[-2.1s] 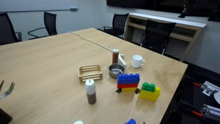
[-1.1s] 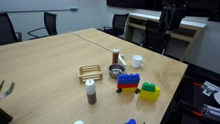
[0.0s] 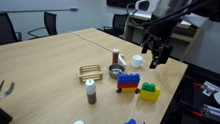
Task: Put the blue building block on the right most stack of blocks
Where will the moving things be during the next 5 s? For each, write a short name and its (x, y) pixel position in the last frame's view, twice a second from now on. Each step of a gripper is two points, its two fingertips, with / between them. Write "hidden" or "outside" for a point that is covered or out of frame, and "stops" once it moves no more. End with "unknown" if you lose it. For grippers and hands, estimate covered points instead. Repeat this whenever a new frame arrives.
gripper: (142, 53)/(151, 67) (132, 65)/(141, 82) (132, 68)/(142, 85) (131, 94)/(147, 113) (128, 101)/(145, 122) (131, 109)/outside (132, 115)/outside (131, 114)/outside (128, 117)/outside (124, 116)/outside (124, 119)/outside

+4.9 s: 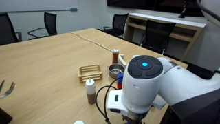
blue building block: (131, 123) (130, 123) (129, 123) (137, 109) (145, 95) (145, 95) (148, 90) (153, 83) stops
gripper: (124, 119)/outside (124, 120)/outside (128, 122)/outside (136, 105)/(140, 113) (145, 93)/(147, 100) (145, 93)/(148, 101) (144, 85)/(146, 92) (154, 80)/(156, 86) (155, 80)/(157, 86) (156, 82)/(158, 88) (155, 81)/(157, 86)

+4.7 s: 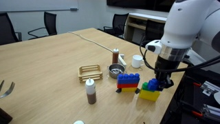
blue building block: (155, 85) (154, 81) (154, 81) (154, 80) (153, 80) (152, 81) (151, 83) (151, 85) stops
gripper: (156, 83)/(158, 89) (154, 80)/(156, 85) (153, 78)/(155, 83) (154, 79)/(156, 84) (154, 79)/(155, 84) (153, 79)/(154, 84) (152, 81)/(153, 86) (152, 83)/(153, 88) (152, 84)/(153, 88) (153, 84)/(154, 92) (152, 81)/(154, 93)

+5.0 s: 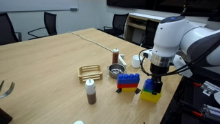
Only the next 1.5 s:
gripper: (152, 81)/(154, 93) (152, 81)/(154, 93) (151, 81)/(153, 93) (150, 74)/(151, 86)

